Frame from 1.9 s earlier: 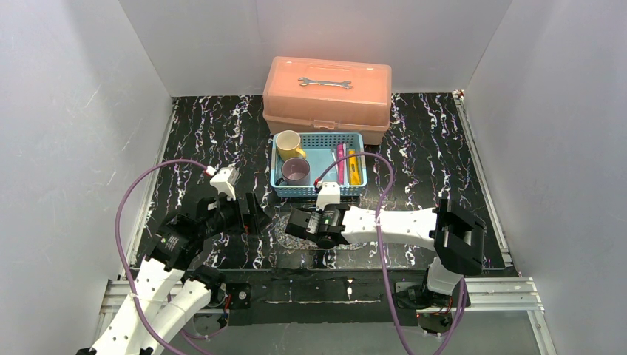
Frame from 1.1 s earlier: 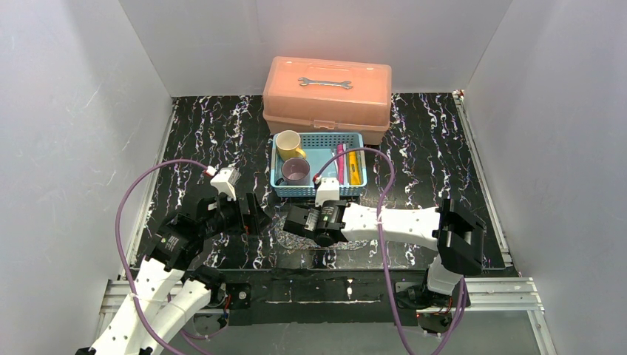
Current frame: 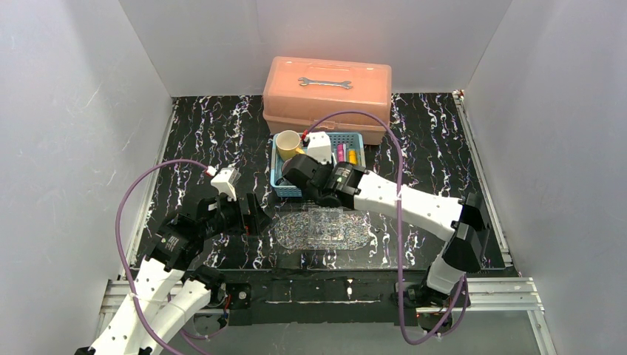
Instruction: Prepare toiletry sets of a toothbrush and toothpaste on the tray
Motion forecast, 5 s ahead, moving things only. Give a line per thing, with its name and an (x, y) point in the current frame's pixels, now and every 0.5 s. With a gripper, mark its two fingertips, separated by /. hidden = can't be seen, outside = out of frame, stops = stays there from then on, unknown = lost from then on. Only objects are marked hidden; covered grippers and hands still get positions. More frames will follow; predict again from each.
purple mug: hidden hidden (296, 172) (296, 172) (296, 172) (296, 172) (298, 170) (299, 164) (296, 166) (288, 187) (286, 208)
robot's left gripper: (248, 216)/(272, 220) (248, 216)/(273, 220) (249, 216)/(273, 221) (249, 216)/(273, 221) (249, 216)/(273, 221) (249, 216)/(273, 221) (249, 216)/(273, 221) (245, 215)/(270, 219) (237, 214)/(263, 217) (226, 214)/(253, 215) (226, 214)/(253, 215)
robot's right gripper: (309, 185)/(323, 183) (308, 178)/(322, 173) (307, 167)/(320, 163) (303, 164)/(315, 161) (305, 168)/(313, 166) (308, 167)/(310, 166) (310, 166)/(312, 165) (312, 153)/(314, 153) (307, 156)/(309, 156) (301, 185)/(304, 184) (299, 201)/(301, 200)

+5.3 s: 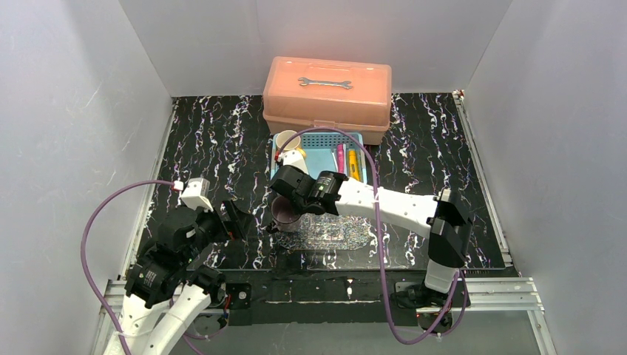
robot's right gripper: (299, 203)/(301, 202) (297, 209)/(299, 208) (297, 211)/(298, 210) (296, 213)/(297, 212) (296, 214)/(297, 213) (297, 213)/(298, 212) (294, 213)/(299, 209) (291, 204)/(304, 195) (282, 172)/(302, 161) (276, 160)/(296, 150) (273, 153)/(289, 145)

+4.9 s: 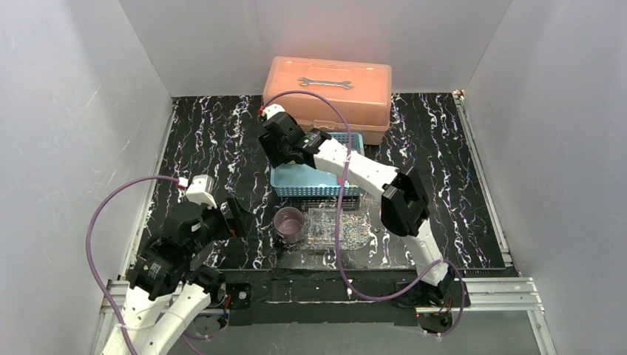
yellow mug: (289, 146) (289, 146) (289, 146) (291, 148) (291, 149) (296, 152) (305, 147) (327, 152) (361, 176) (370, 201) (369, 218)
robot's right gripper: (273, 157)/(291, 148) (272, 151)/(286, 144) (277, 150)/(284, 146) (280, 150)/(285, 147) (283, 148)/(284, 147) (290, 152)/(291, 151) (297, 141)/(299, 140) (320, 150)/(322, 149) (353, 176)/(354, 175) (361, 203)/(363, 202) (358, 219)/(360, 218)

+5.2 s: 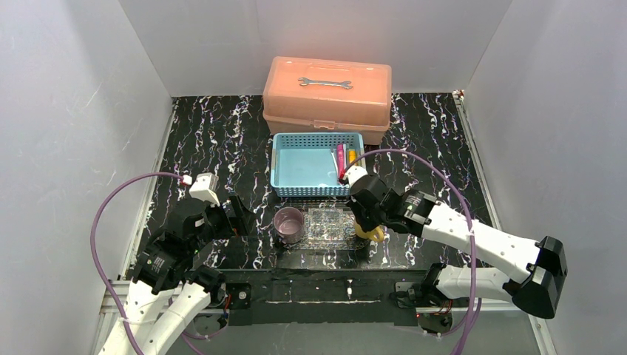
robot's right gripper: (357, 220)/(359, 219) (351, 222)/(353, 221) (349, 223)/(351, 222) (347, 226)/(349, 225) (348, 226)/(350, 225) (347, 228)/(350, 226) (347, 226)/(355, 221) (342, 212)/(354, 206) (334, 187)/(347, 181) (335, 175)/(348, 170) (333, 170)/(345, 166)

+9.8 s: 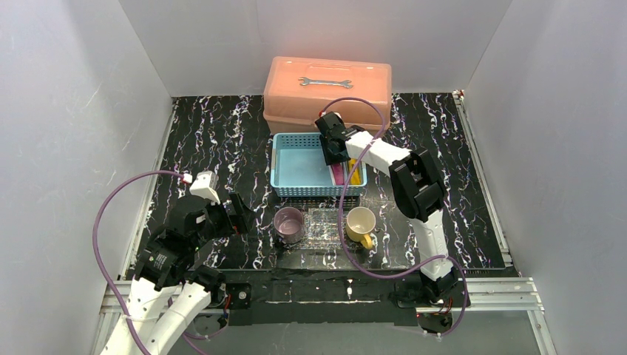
pink toothpaste tube: (335, 165) (335, 165) (337, 153) (335, 151) (321, 156) (296, 160) (270, 164) (264, 164) (262, 165) (263, 175) (267, 189)
robot's left gripper: (229, 213)/(256, 213) (229, 213)/(256, 213) (229, 213)/(256, 214) (236, 213)/(261, 215) (249, 210)/(272, 214) (256, 198)/(275, 206) (259, 192)/(275, 200) (259, 187)/(269, 192) (259, 186)/(262, 187) (257, 187)/(258, 187) (258, 196)/(259, 196)
robot's right gripper: (331, 161)/(340, 159) (333, 160)/(339, 159) (334, 142)/(339, 141) (333, 146)/(338, 146) (314, 155)/(320, 156) (293, 161)/(298, 163) (274, 157)/(280, 159) (264, 159)/(269, 161) (263, 160)/(268, 162) (260, 163)/(273, 167) (269, 167)/(288, 167)

